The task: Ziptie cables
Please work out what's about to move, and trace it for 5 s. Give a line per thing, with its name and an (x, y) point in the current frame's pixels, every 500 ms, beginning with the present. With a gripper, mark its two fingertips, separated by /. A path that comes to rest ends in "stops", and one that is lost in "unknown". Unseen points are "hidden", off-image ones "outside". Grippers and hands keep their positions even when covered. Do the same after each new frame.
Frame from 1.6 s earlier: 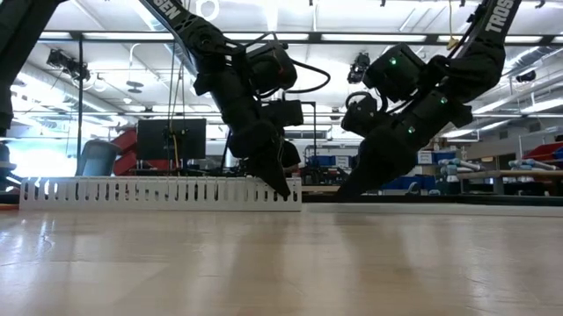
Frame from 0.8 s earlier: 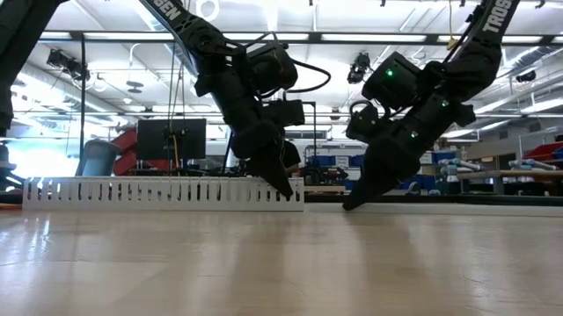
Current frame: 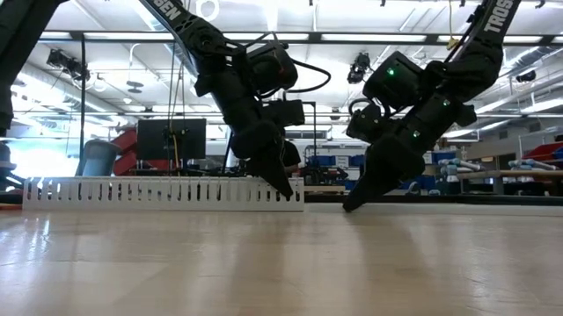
long white duct cover: (438, 210) (438, 210) (438, 210) (438, 210) (438, 210) (438, 210) (438, 210) (440, 207) (439, 197) (434, 190) (433, 188)
robot's left gripper: (288, 197)/(287, 199) (288, 197)/(287, 199) (288, 197)/(287, 199) (279, 203)/(278, 205) (274, 207)/(271, 208) (274, 207)/(272, 208) (275, 206)/(273, 208) (280, 205)/(277, 206) (290, 200)/(288, 200) (290, 199)/(289, 200) (294, 198)/(292, 197)
robot's right gripper: (354, 216)/(352, 214) (350, 195)/(349, 195) (352, 176)/(349, 178) (337, 194)/(331, 191) (359, 200)/(351, 199) (387, 222)/(376, 217) (387, 222)/(379, 219) (382, 205)/(376, 204) (369, 193)/(364, 192) (360, 180)/(355, 181) (352, 176)/(346, 178)

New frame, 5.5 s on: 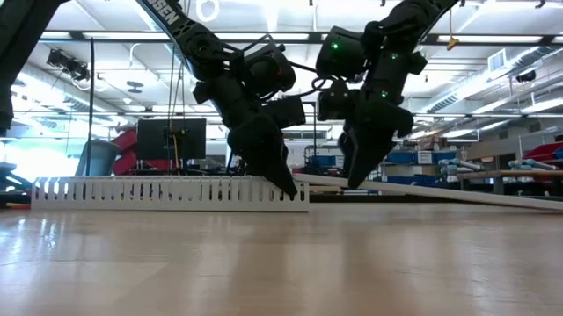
robot's left gripper: (295, 198)/(292, 196) (294, 198)/(292, 196) (295, 197)/(292, 196) (294, 197)/(293, 196) (296, 196)/(296, 195) (293, 198)/(293, 198) (292, 183)/(291, 181) (277, 190)/(277, 190) (281, 193)/(281, 192) stops
robot's right gripper: (353, 186)/(345, 188) (353, 184)/(344, 187) (341, 166)/(334, 169) (367, 163)/(367, 163) (411, 135)/(411, 135) (408, 153)/(408, 153) (392, 150)/(392, 150) (391, 149)/(391, 149) (379, 141)/(379, 141) (329, 163)/(329, 163) (302, 178)/(302, 178)

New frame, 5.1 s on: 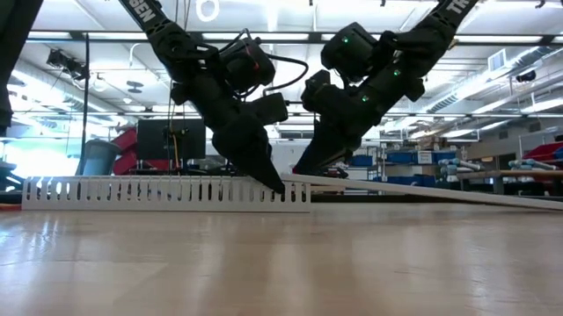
long white duct cover: (425, 190) (425, 189) (423, 188) (423, 186) (423, 186) (423, 186) (423, 186) (423, 186) (421, 185) (416, 184) (415, 183)
black zip tie: (85, 112) (85, 112) (77, 111) (70, 107) (70, 108) (70, 108) (70, 108) (72, 108) (76, 107) stops
robot's left gripper: (283, 192)/(281, 192) (283, 192)/(282, 192) (278, 190)/(277, 187) (278, 189)/(276, 184) (261, 170)/(257, 164) (255, 184)/(251, 182) (263, 192)/(262, 191) (268, 197)/(266, 197) (270, 196)/(270, 196) stops
robot's right gripper: (300, 177)/(300, 177) (302, 181)/(302, 181) (303, 182)/(303, 182) (303, 182)/(303, 182) (302, 182)/(302, 182) (302, 181)/(302, 181) (301, 181)/(301, 181) (301, 180)/(301, 180) (300, 179)/(300, 179) (270, 183)/(270, 183) (272, 167)/(272, 167)

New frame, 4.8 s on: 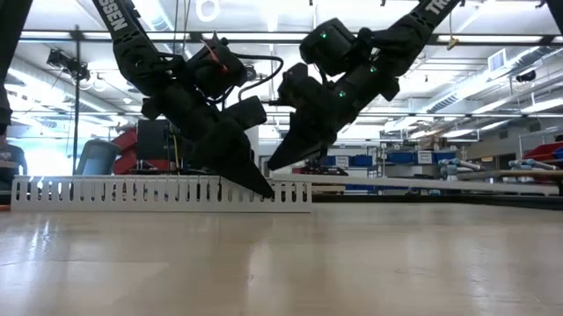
long white duct cover: (414, 183) (416, 183) (417, 182) (417, 182) (413, 182) (391, 180) (386, 179) (386, 179) (386, 179) (386, 179) (381, 179)
robot's left gripper: (272, 194)/(272, 194) (281, 185)/(282, 182) (254, 184)/(250, 183) (242, 198)/(241, 196) (243, 197)/(242, 197) (246, 195)/(244, 194) (246, 195)/(245, 193) (244, 171)/(240, 170) (215, 185)/(208, 183) (196, 206)/(190, 204) (208, 206)/(205, 205)
robot's right gripper: (270, 165)/(270, 165) (270, 163)/(270, 163) (274, 144)/(274, 144) (280, 151)/(280, 151) (293, 172)/(293, 172) (268, 180)/(268, 180) (257, 179)/(257, 179) stops

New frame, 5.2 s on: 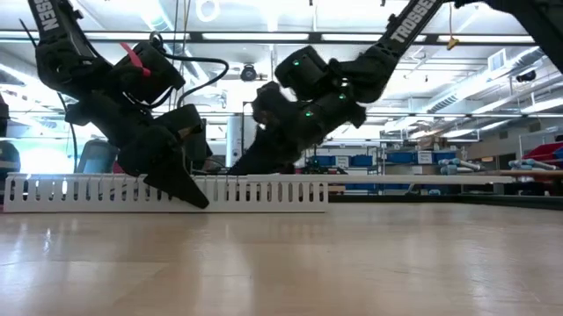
white slotted cable duct: (166, 193) (167, 193) (171, 192) (175, 193) stops
black zip tie: (65, 108) (65, 106) (66, 104) (65, 104) (68, 104) (72, 103) (75, 102) (74, 102) (71, 103) (67, 105) (62, 109)
robot's left gripper: (209, 205)/(206, 205) (209, 205)/(207, 206) (213, 202)/(211, 203) (219, 197)/(218, 195) (224, 191)/(222, 189) (238, 194)/(238, 193) (249, 198)/(250, 199) (249, 198)/(250, 199) (241, 207)/(241, 209) (219, 206)/(218, 205) (223, 198)/(220, 195)
robot's right gripper: (240, 185)/(240, 185) (250, 152)/(250, 152) (246, 183)/(246, 183) (238, 176)/(238, 176) (244, 150)/(244, 150) (264, 163)/(264, 163) (277, 164)/(277, 164) (249, 187)/(249, 187) stops

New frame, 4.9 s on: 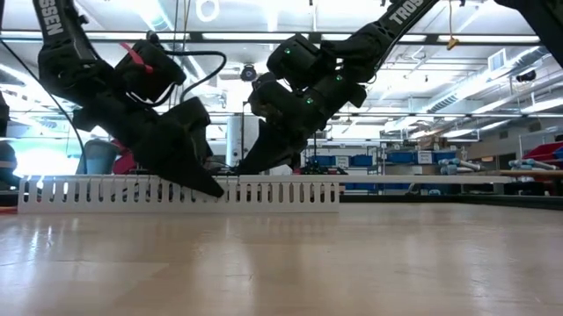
long white duct cover: (376, 179) (377, 179) (381, 180) (356, 179) (351, 179) (352, 179) (353, 179) (351, 179) (341, 180) (334, 179) (328, 178)
black zip tie: (62, 109) (62, 109) (62, 109) (62, 106) (65, 105) (66, 105) (67, 106) (68, 107) (74, 105) (78, 105) (82, 101)
robot's left gripper: (223, 197)/(221, 194) (223, 196)/(222, 194) (224, 196)/(222, 194) (224, 195)/(223, 193) (224, 196)/(223, 193) (211, 196)/(208, 192) (192, 194)/(187, 189) (190, 192)/(187, 188) (199, 191)/(198, 189) stops
robot's right gripper: (253, 189)/(253, 189) (252, 186)/(252, 186) (301, 174)/(301, 174) (262, 191)/(262, 191) (257, 188)/(257, 188) (258, 188)/(258, 188) (259, 188)/(259, 188) (258, 188)/(258, 188) (247, 181)/(247, 181) (252, 149)/(252, 149) (246, 179)/(246, 179)

